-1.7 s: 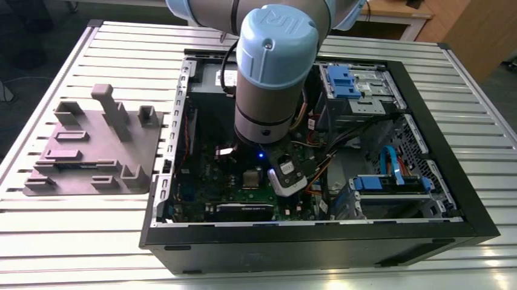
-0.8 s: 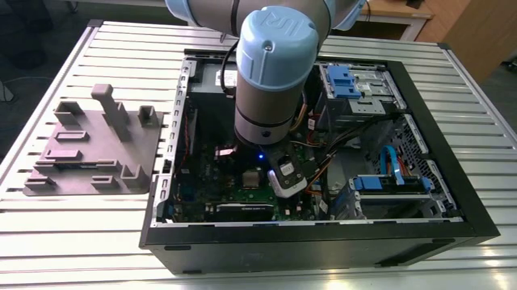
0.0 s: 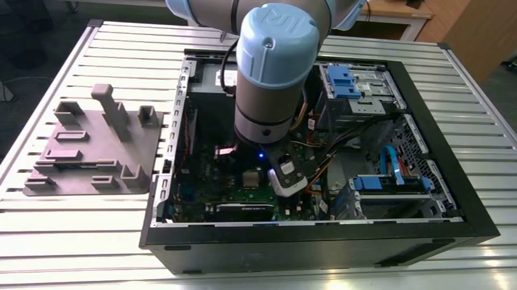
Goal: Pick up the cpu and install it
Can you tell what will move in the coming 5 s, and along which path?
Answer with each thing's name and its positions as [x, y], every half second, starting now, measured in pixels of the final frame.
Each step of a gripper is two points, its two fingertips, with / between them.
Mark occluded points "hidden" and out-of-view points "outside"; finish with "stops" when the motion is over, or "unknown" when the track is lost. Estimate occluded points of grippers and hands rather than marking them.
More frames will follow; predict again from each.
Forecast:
gripper: [265, 182]/[242, 182] [265, 180]/[242, 180] [260, 178]/[247, 178] [255, 178]/[252, 178] [253, 178]/[253, 178] [253, 178]/[253, 178] [253, 178]/[253, 178] [253, 177]/[253, 177] [254, 173]/[254, 173] [255, 166]/[254, 166] [255, 161]/[255, 161]

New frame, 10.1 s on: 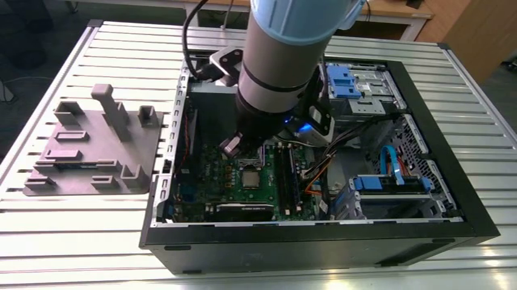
gripper: [251, 156]/[251, 156] [257, 156]/[257, 156] [258, 157]/[258, 157] [258, 158]/[257, 158] [260, 154]/[260, 154] [264, 149]/[264, 149] [269, 150]/[269, 151] [268, 152]/[268, 152] [268, 152]/[268, 152] [270, 151]/[270, 151] [273, 150]/[273, 150]

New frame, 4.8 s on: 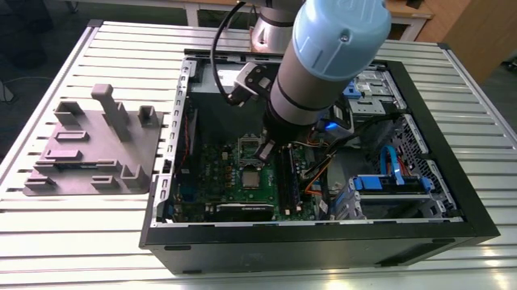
gripper: [272, 150]/[272, 150] [273, 149]/[273, 149] [273, 146]/[273, 146] [273, 144]/[273, 144] [274, 142]/[274, 142] stops

